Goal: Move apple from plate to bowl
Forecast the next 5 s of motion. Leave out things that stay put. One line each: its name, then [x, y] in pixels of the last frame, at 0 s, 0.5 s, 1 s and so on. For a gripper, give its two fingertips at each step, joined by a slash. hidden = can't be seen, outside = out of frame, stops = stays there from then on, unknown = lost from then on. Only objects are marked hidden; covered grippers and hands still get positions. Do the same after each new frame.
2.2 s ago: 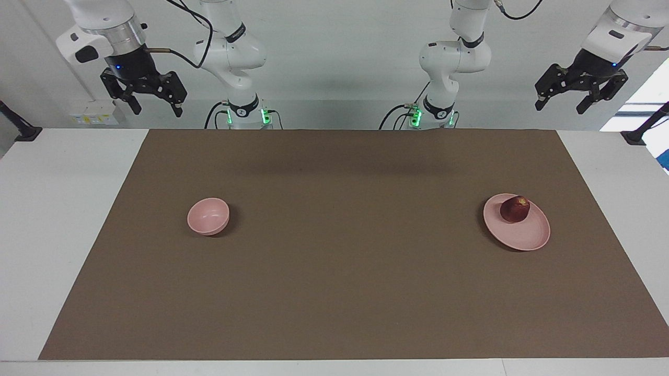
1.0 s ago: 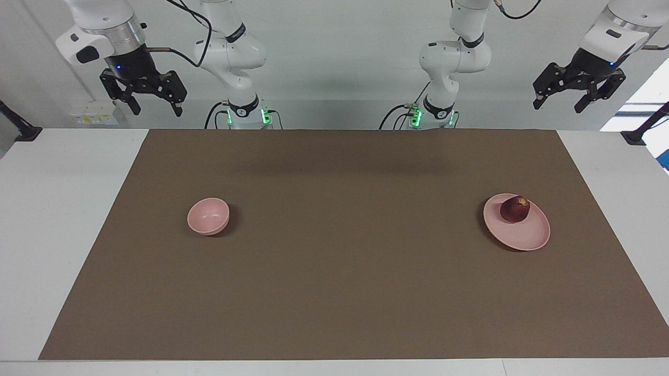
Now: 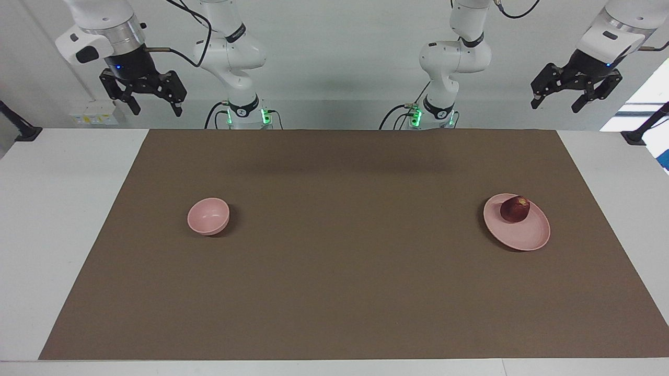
dark red apple: [514, 209] [514, 209] [514, 209] [514, 209] [514, 209] [514, 209] [515, 209] [494, 198] [443, 181] [398, 170] [371, 163]
robot's left gripper: [536, 106]/[574, 109] [525, 132]/[561, 135] [514, 165]/[547, 167] [517, 184]/[548, 184] [509, 207]/[538, 207] [506, 209]/[534, 209] [509, 211]/[529, 210] [492, 189]/[513, 191] [428, 178]/[447, 182] [387, 164]/[402, 171] [363, 157]/[374, 166]
robot's right gripper: [139, 112]/[178, 113] [139, 112]/[178, 113] [138, 112]/[178, 113] [138, 112]/[178, 113] [138, 112]/[178, 113] [138, 112]/[178, 113] [138, 112]/[178, 113] [139, 112]/[178, 113] [157, 112]/[192, 112] [207, 124]/[233, 129] [249, 139]/[266, 151]

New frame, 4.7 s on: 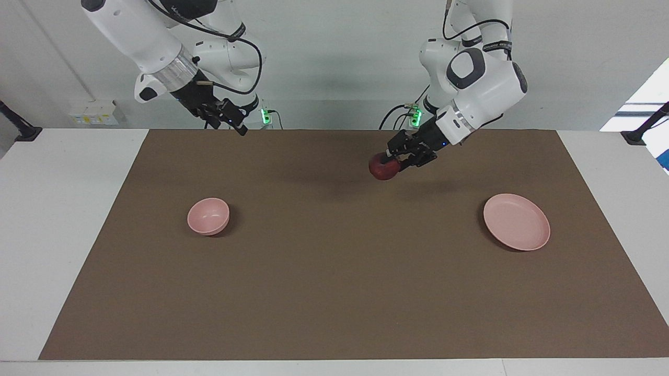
dark red apple: [384, 166] [360, 161] [344, 158] [342, 158] [342, 158] [342, 158] [342, 157] [337, 158] [295, 166] [232, 186] [221, 196]
robot's left gripper: [372, 158]/[385, 167] [351, 153]/[362, 163] [343, 151]/[353, 161] [342, 151]/[353, 161] [342, 151]/[352, 161] [341, 150]/[351, 160] [341, 150]/[351, 160] [343, 145]/[357, 160] [349, 148]/[363, 163] [374, 157]/[396, 169] [423, 168]/[453, 174]
robot's right gripper: [231, 130]/[253, 138] [269, 144]/[281, 160] [298, 150]/[306, 170] [317, 146]/[326, 167] [330, 148]/[340, 168] [335, 149]/[345, 168] [337, 151]/[345, 167] [330, 154]/[338, 170] [295, 162]/[310, 174] [226, 184]/[248, 187] [194, 210]/[219, 209]

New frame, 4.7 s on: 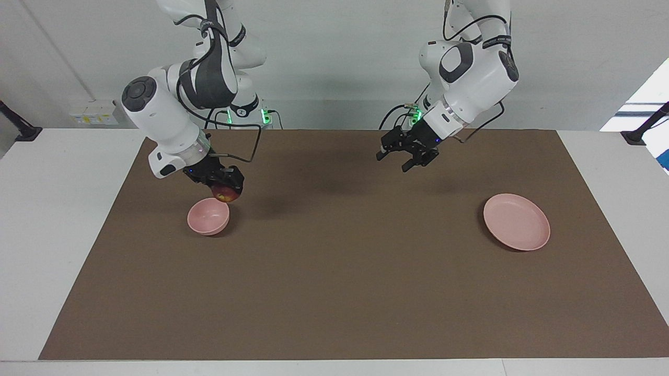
dark red apple: [226, 189] [216, 202] [206, 215] stops
robot's left gripper: [399, 162]/[425, 171] [435, 173]/[466, 178] [482, 155]/[518, 160] [516, 116]/[555, 121] [525, 110]/[564, 114] stops
robot's right gripper: [205, 198]/[229, 198] [194, 215]/[219, 214] [194, 216]/[218, 215] [197, 218]/[220, 217] [199, 219]/[222, 219] [200, 220]/[222, 220] [196, 219]/[224, 219] [187, 215]/[218, 215] [163, 176]/[198, 175] [136, 128]/[174, 128] [127, 112]/[166, 112]

